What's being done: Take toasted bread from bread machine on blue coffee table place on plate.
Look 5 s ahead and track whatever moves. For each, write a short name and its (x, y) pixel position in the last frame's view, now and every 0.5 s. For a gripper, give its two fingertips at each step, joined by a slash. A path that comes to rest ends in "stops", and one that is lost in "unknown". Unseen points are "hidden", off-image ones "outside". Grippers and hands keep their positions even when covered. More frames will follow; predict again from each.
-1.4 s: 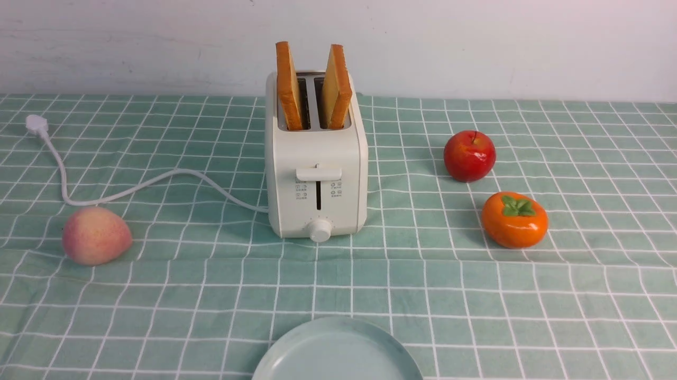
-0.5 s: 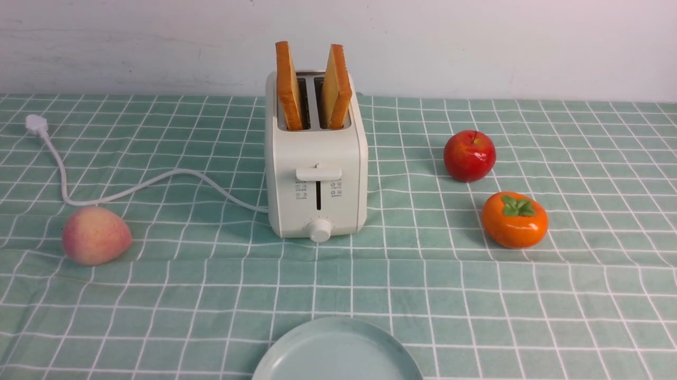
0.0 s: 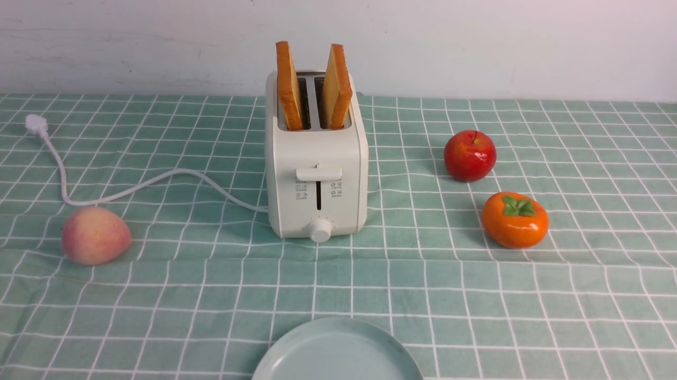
toasted bread slice: (289, 93) (289, 93) (289, 93) (287, 94) (283, 95) hidden (318, 305) (327, 334) (340, 375) stops
robot's left gripper: outside outside (240, 99)/(240, 99) (270, 59)/(285, 56) (267, 97)/(301, 88) outside (249, 110)/(262, 108) (339, 370)/(352, 372) (273, 350)/(305, 360) (210, 241)/(210, 241) (150, 301)/(150, 301)
robot's right gripper: outside outside outside outside outside outside outside outside outside (596, 163)/(612, 168) (398, 28)/(429, 28)

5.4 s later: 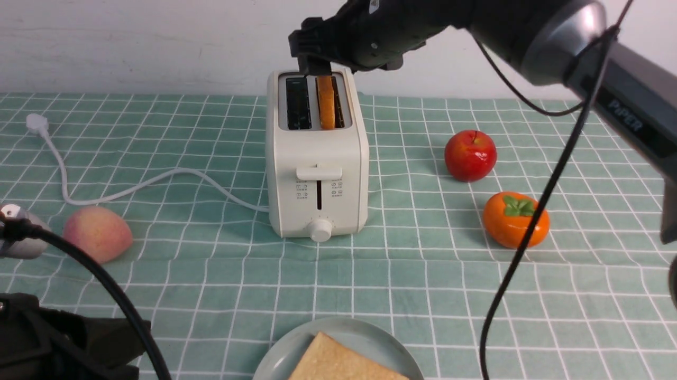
toasted bread slice: (325, 92) (324, 83) (408, 100) (410, 208) (337, 359) (341, 364) stops
robot's left gripper: (142, 334)/(142, 334) (139, 340)/(139, 340) (121, 351)/(121, 351) (123, 341)/(123, 341) (124, 340)/(124, 340) (123, 340)/(125, 340) (123, 338)/(125, 339) (137, 334)/(137, 334) (107, 369)/(107, 369) (98, 348)/(98, 348) (82, 362)/(82, 362)
robot's right gripper: (307, 65)/(352, 61) (323, 80)/(331, 79) outside (400, 290)/(408, 286) (349, 366)/(357, 364) (371, 318)/(406, 303) (590, 119)/(590, 119) outside outside outside outside

